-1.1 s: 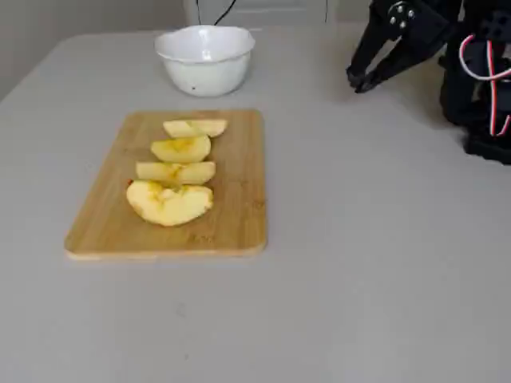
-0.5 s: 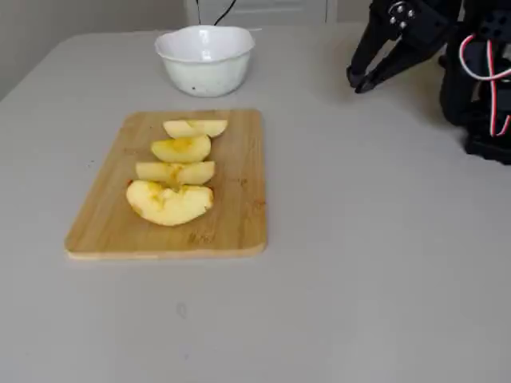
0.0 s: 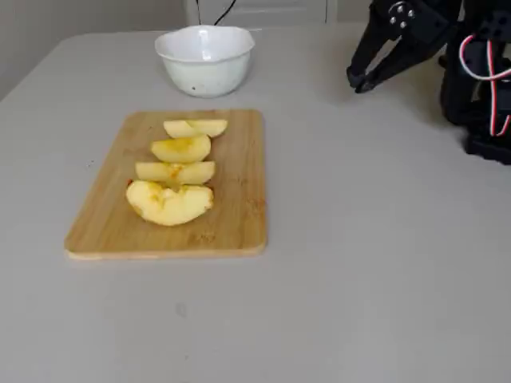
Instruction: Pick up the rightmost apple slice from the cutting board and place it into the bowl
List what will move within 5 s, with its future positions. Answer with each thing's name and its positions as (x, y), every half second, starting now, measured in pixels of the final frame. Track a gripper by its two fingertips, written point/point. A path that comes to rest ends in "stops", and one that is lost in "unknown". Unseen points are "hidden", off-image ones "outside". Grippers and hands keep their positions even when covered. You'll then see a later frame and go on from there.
pale apple slice: (196, 128) (196, 128) (196, 128) (196, 128) (196, 128) (196, 128) (196, 127) (196, 125) (191, 103) (178, 26) (193, 17)
black robot gripper: (357, 91)/(352, 85) (357, 92)/(352, 85) (359, 109)/(355, 103) (319, 67)/(317, 61) (248, 59)/(258, 47) (189, 101)/(214, 82) (189, 132)/(211, 112) (195, 136)/(212, 120) (192, 113)/(207, 100) (177, 35)/(198, 24) (191, 20)/(212, 11)

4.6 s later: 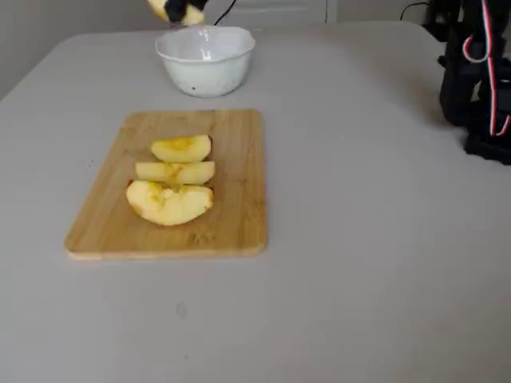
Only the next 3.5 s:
pale apple slice: (176, 10) (198, 19) hidden hidden hidden hidden hidden hidden
black robot gripper: (174, 19)/(196, 9) (195, 20)/(216, 12) outside outside outside outside outside (358, 107)/(352, 100)

